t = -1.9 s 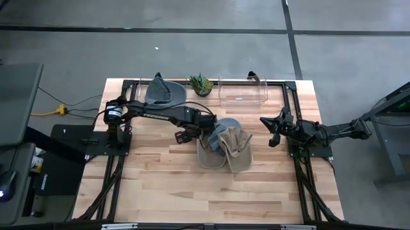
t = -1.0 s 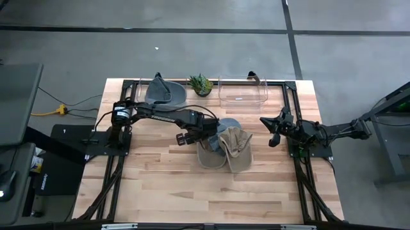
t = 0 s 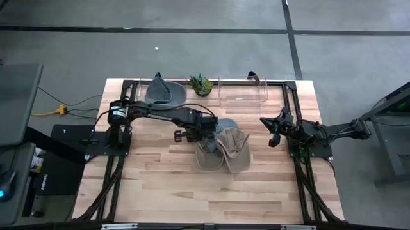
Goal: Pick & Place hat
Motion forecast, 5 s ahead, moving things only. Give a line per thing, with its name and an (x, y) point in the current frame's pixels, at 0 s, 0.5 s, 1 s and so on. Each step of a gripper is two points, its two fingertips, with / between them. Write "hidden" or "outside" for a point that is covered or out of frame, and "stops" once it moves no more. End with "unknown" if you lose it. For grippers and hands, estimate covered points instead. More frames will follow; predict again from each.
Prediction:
tan baseball cap: (211, 148) (205, 148) (203, 139) (197, 138) (189, 136) (188, 136) (191, 132) (206, 122) (212, 111) (217, 114) (219, 120)
blue baseball cap: (220, 135) (213, 135) (212, 132) (215, 131) (214, 130) (214, 130) (217, 128) (226, 124) (228, 119) (224, 120) (219, 122)
robot's left gripper: (196, 141)/(196, 141) (192, 138)/(192, 138) (195, 126)/(195, 126) (194, 125)/(194, 125) (182, 125)/(182, 125) (183, 124)/(183, 124) (184, 121)/(184, 121) (199, 118)/(199, 118) (209, 98)/(209, 98) (211, 104)/(211, 104) (215, 109)/(215, 109)
robot's right gripper: (260, 119)/(260, 119) (260, 119)/(260, 119) (260, 119)/(260, 119) (260, 120)/(260, 120) (259, 120)/(259, 120) (259, 121)/(259, 121) (258, 122)/(258, 122) (257, 125)/(257, 125) (256, 126)/(257, 125) (259, 124)/(259, 121) (262, 122)/(263, 117)

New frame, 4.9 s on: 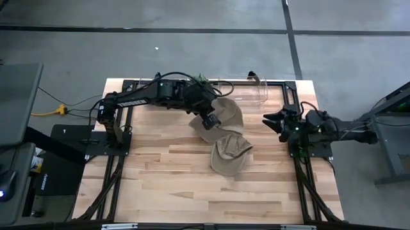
tan baseball cap: (218, 119) (223, 122) (224, 125) (225, 126) (225, 126) (225, 126) (225, 126) (229, 125) (233, 124) (239, 120) (246, 117)
robot's left gripper: (214, 109)/(214, 109) (218, 111)/(218, 111) (220, 115)/(220, 115) (220, 115)/(220, 115) (222, 115)/(222, 115) (223, 115)/(223, 115) (223, 114)/(223, 114) (222, 113)/(223, 114) (219, 106)/(223, 117) (207, 102)/(214, 111) (205, 101)/(210, 106)
robot's right gripper: (262, 121)/(263, 116) (255, 121)/(255, 116) (247, 116)/(248, 108) (239, 121)/(240, 113) (227, 127)/(227, 118) (224, 127)/(224, 120) (224, 122)/(224, 122) (224, 123)/(224, 123) (226, 124)/(226, 124) (228, 123)/(228, 123) (241, 111)/(241, 111)

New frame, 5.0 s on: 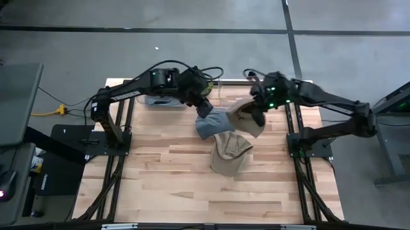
tan baseball cap: (246, 117) (246, 106) (247, 94) (242, 87) (237, 80) (238, 81) (239, 82) (240, 84) (243, 88) (243, 90) (243, 92)
robot's left gripper: (205, 101)/(210, 106) (211, 116)/(214, 118) (198, 121)/(200, 123) (183, 120)/(183, 121) (174, 122)/(174, 124) (174, 123)/(174, 125) stops
robot's right gripper: (241, 111)/(241, 111) (257, 98)/(257, 98) (249, 86)/(249, 86) (239, 74)/(239, 74) (237, 74)/(237, 74) (236, 76)/(236, 76) (238, 78)/(238, 78) (235, 82)/(235, 82) (244, 85)/(244, 85) (246, 88)/(246, 88) (244, 86)/(250, 88)

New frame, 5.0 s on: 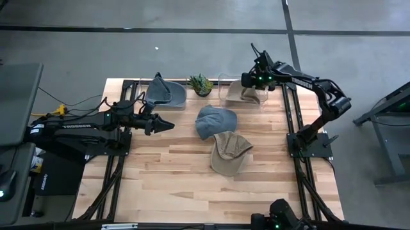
robot's right gripper: (244, 86)/(250, 88) (250, 83)/(257, 84) (251, 76)/(251, 76) (248, 86)/(248, 86) (254, 93)/(254, 93) (258, 93)/(258, 93) (258, 95)/(258, 95) (252, 79)/(252, 79) (240, 72)/(240, 72) (241, 90)/(241, 90) (252, 106)/(252, 106)

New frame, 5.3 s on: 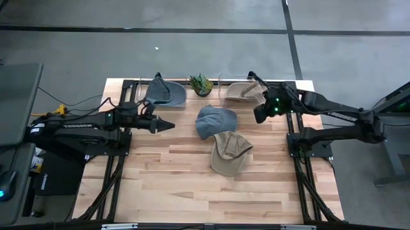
robot's left gripper: (175, 126)/(175, 126) (180, 129)/(181, 129) (185, 134)/(187, 132) (189, 132)/(191, 130) (189, 131)/(191, 128) (189, 131)/(191, 128) (189, 131)/(191, 128) (189, 134)/(192, 131) (189, 136)/(192, 133) (188, 139)/(191, 137) (188, 140)/(191, 138)
robot's right gripper: (254, 112)/(254, 112) (255, 120)/(255, 120) (263, 120)/(263, 120) (267, 119)/(267, 119) (264, 126)/(264, 126) (257, 137)/(257, 137) (259, 147)/(259, 147) (254, 159)/(252, 154) (253, 164)/(250, 157) (246, 159)/(244, 152) (248, 157)/(246, 149)

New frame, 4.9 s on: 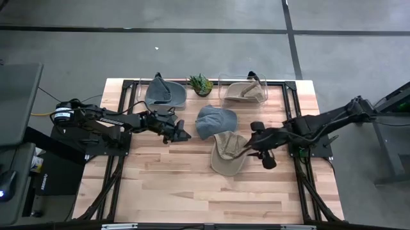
robot's right gripper: (247, 156)/(245, 148) (248, 158)/(245, 151) (246, 158)/(242, 152) (247, 161)/(242, 151) (247, 161)/(241, 150) (244, 159)/(238, 149) (243, 161)/(240, 154) (242, 159)/(242, 159) stops

